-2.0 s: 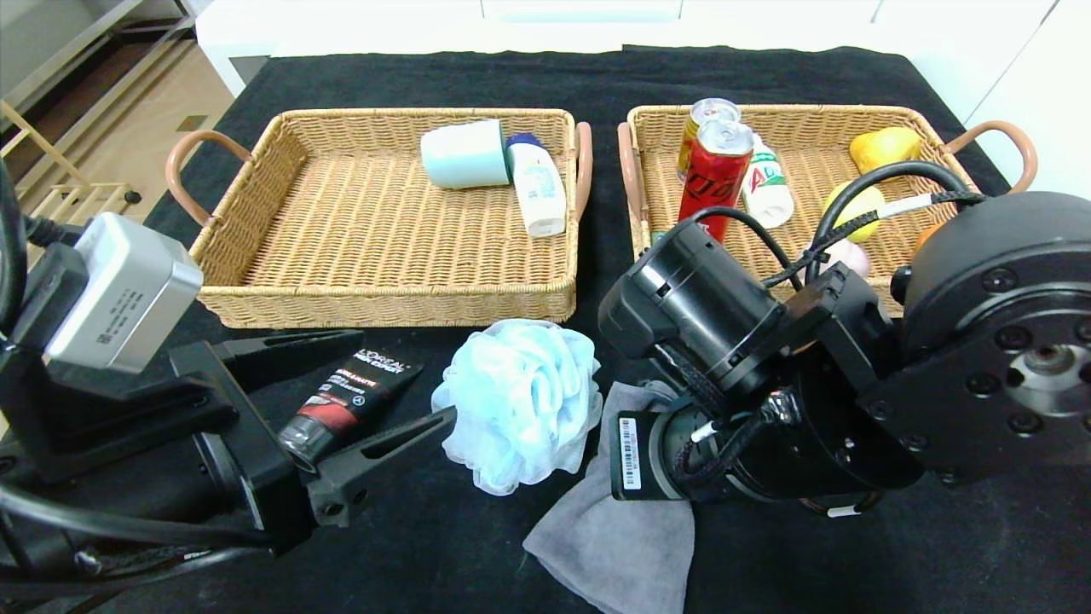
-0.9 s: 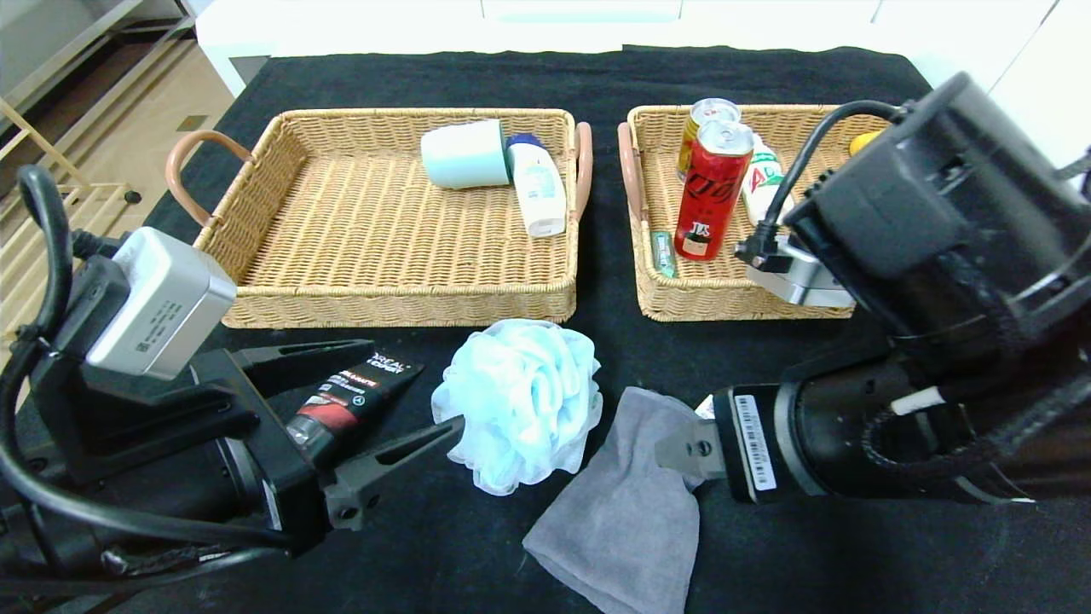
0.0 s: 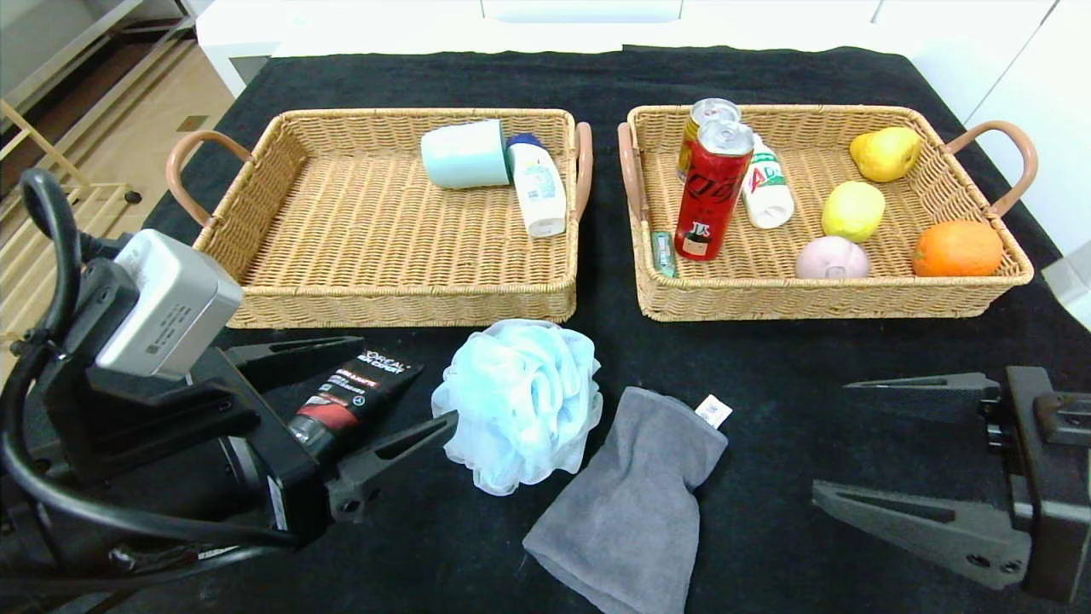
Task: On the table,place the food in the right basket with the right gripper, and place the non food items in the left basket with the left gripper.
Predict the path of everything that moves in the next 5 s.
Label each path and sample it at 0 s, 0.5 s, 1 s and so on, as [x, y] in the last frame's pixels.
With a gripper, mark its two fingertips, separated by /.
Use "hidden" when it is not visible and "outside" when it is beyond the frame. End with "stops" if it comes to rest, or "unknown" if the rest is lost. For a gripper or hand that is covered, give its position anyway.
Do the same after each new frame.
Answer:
light blue bath pouf: [518, 404] [518, 404] [518, 404] [518, 404] [518, 404] [518, 404] [520, 409] [519, 420] [518, 427] [517, 428] [496, 402]
left gripper: [365, 339]/[457, 414] [368, 355]/[465, 432] [347, 350]/[447, 420] [391, 336]/[481, 392] [446, 321]/[523, 363] [488, 340]/[567, 382] [496, 371]/[581, 411] [489, 399]/[569, 438] [493, 412]/[557, 445] [504, 420]/[542, 442] [497, 397]/[527, 414]
right gripper: [844, 387]/[813, 491] [893, 390]/[858, 504] [909, 402]/[868, 509] [921, 406]/[883, 520] [933, 409]/[898, 531] [937, 409]/[903, 534] [933, 414]/[902, 538] [928, 419]/[895, 543] [918, 423]/[884, 547] [911, 427]/[877, 548] [909, 429]/[875, 549]

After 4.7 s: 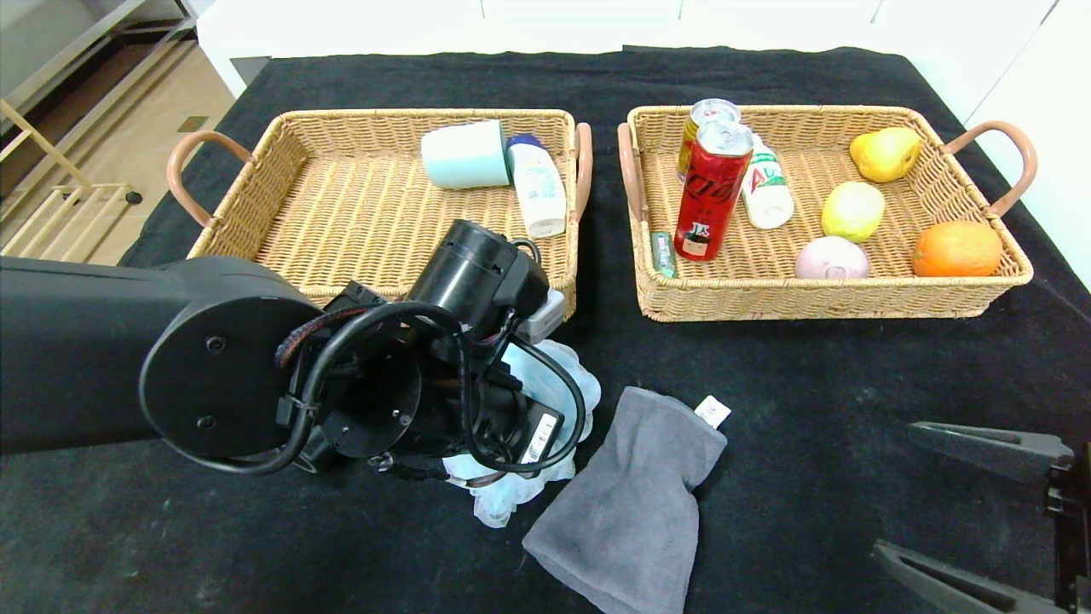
light blue bath pouf: [516, 428] [486, 389] [450, 341] [373, 239] [343, 178] [355, 162] [370, 177] [374, 184] [378, 191] [377, 196] [372, 199]
left gripper: [508, 423]/[537, 440] [492, 384]/[521, 401] [468, 335]/[498, 353] [401, 229]/[427, 247] [371, 167]/[394, 184] [375, 153]/[399, 166] [389, 164]/[415, 178] [394, 169]/[420, 182] [399, 173]/[425, 187] [387, 172]/[424, 194] [355, 172]/[412, 206]
right gripper: [909, 428]/[875, 548] [910, 430]/[875, 549] [910, 432]/[876, 551] [909, 433]/[876, 553] [909, 433]/[876, 554] [910, 433]/[876, 554] [907, 433]/[872, 554] [905, 435]/[870, 555] [902, 436]/[867, 556] [898, 441]/[862, 560] [893, 446]/[859, 569]

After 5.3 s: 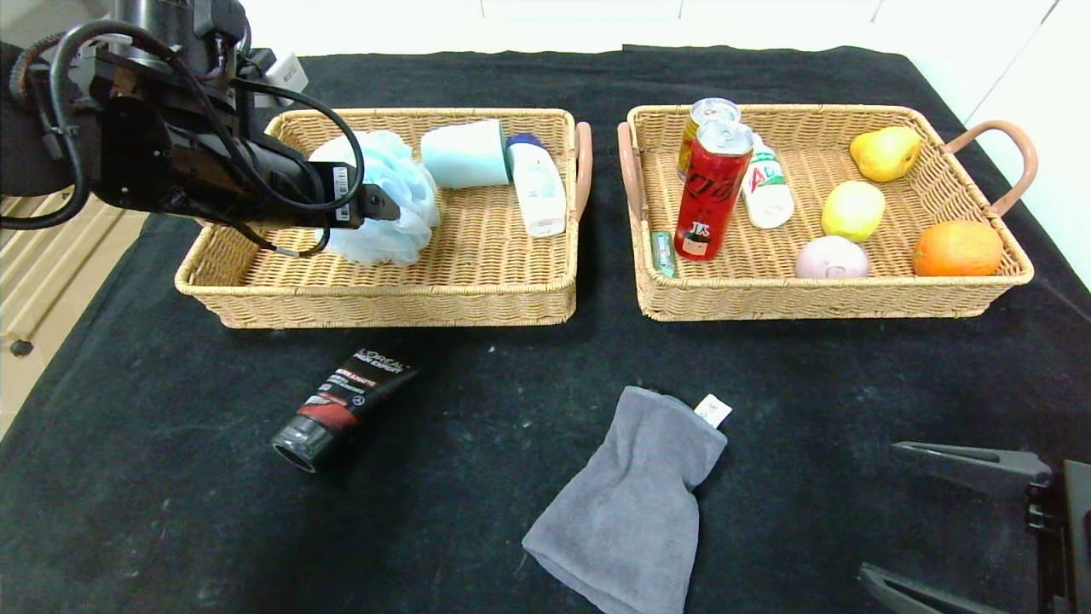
black face wash tube: [344, 406] [344, 406] [344, 406] [344, 406] [344, 406] [345, 406] [348, 405] [349, 402] [348, 398] [349, 365] [376, 293]
left gripper: [334, 174]/[401, 213] [318, 247]/[391, 290] [304, 314]/[382, 360] [308, 341]/[382, 384] [311, 368]/[382, 408] [318, 387]/[380, 423] [329, 393]/[373, 419] [335, 394]/[369, 415] [334, 391]/[368, 411] [333, 360]/[369, 381] [370, 292]/[407, 314]

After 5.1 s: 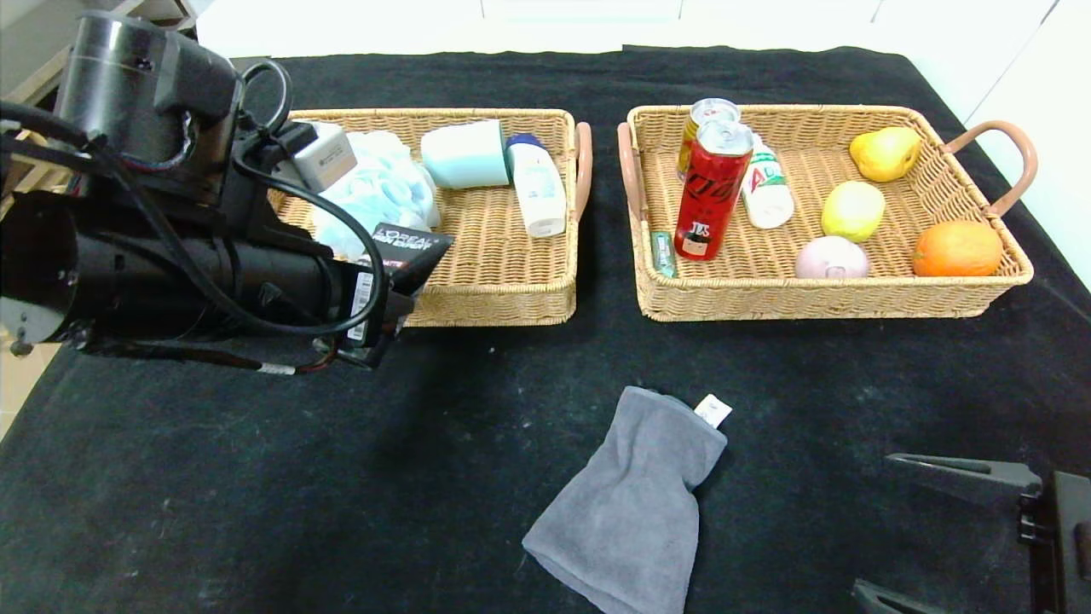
black face wash tube: [380, 283] [417, 217] [437, 183] [452, 200] [465, 230] [467, 232] [467, 232] hidden [467, 232] stops
left gripper: [375, 283]/[413, 305] [411, 217]/[448, 237] [431, 184]/[468, 203] [431, 181]/[482, 201] [425, 186]/[499, 210] [451, 212]/[526, 238] [501, 263]/[576, 294] [551, 318]/[627, 352] [597, 411]/[683, 454] [599, 461]/[693, 503] [598, 481]/[690, 523]
right gripper: [886, 457]/[852, 585] [886, 457]/[852, 585] [887, 457]/[854, 585] [888, 457]/[856, 585] [888, 457]/[856, 585] [896, 452]/[863, 580] [911, 441]/[879, 571] [927, 429]/[895, 560] [960, 414]/[928, 553] [975, 410]/[944, 554] [975, 413]/[945, 557]

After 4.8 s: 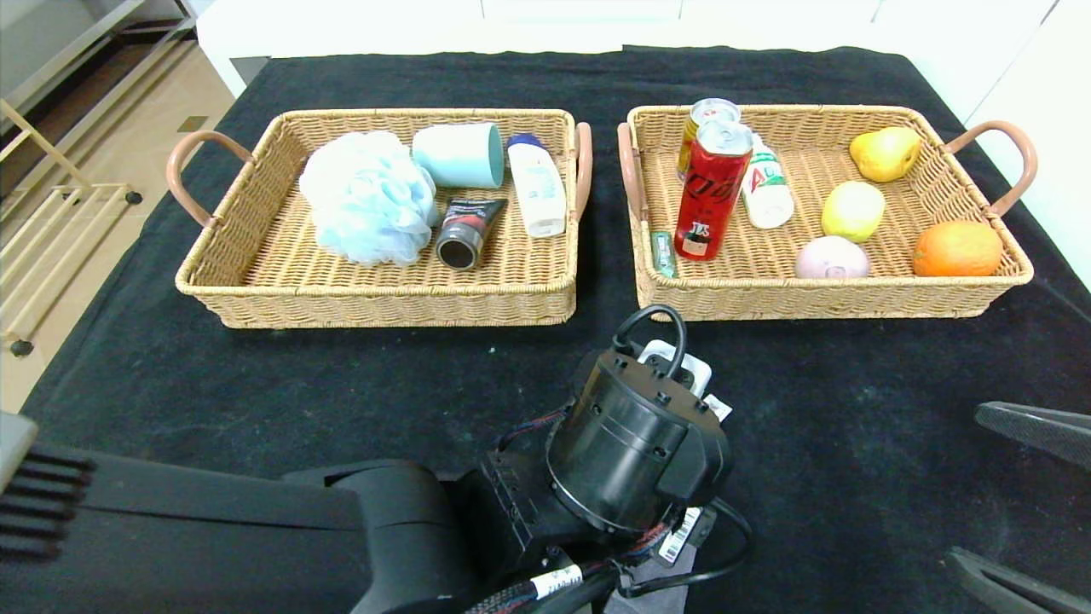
gray towel: [627, 503] [627, 503] [632, 506] [636, 508] [636, 505] [619, 462] [572, 364] [510, 245] [496, 188] [496, 178] [498, 186]
left gripper: [597, 476]/[692, 518] [601, 490]/[687, 530] [620, 502]/[671, 527] [638, 510]/[656, 520] [638, 501]/[657, 511] [628, 441]/[647, 451] [591, 329]/[610, 340] [537, 211]/[556, 221] [516, 157]/[535, 167] [513, 153]/[532, 164] [513, 167]/[532, 177]
right gripper: [977, 411]/[946, 556] [972, 416]/[942, 559] [967, 420]/[939, 562] [964, 423]/[936, 566] [961, 426]/[934, 568] [959, 428]/[933, 569] [955, 430]/[930, 570] [953, 432]/[927, 571] stops

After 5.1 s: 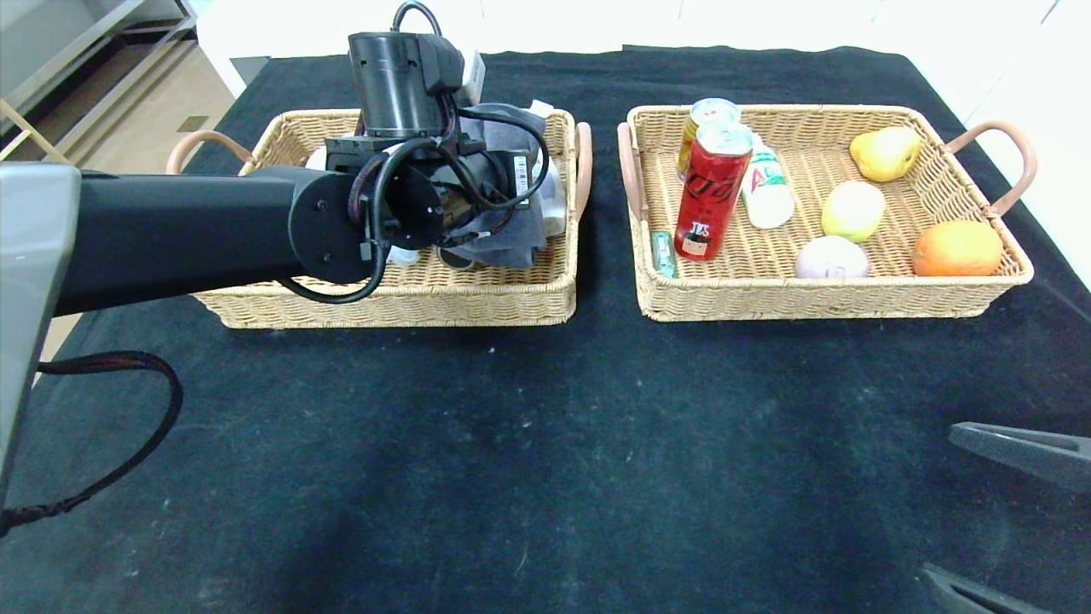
left gripper: [513, 169]/[532, 179] [492, 169]/[548, 189] [485, 167]/[553, 191] [472, 169]/[542, 195] [413, 213]/[502, 239] [344, 267]/[457, 291] [160, 343]/[284, 390] [10, 413]/[90, 455] outside outside outside
right gripper: [949, 432]/[921, 571] [946, 433]/[917, 570] [945, 433]/[916, 570] [942, 435]/[913, 572] [952, 424]/[916, 551] [966, 410]/[922, 524] [1041, 445]/[982, 549] outside outside outside outside

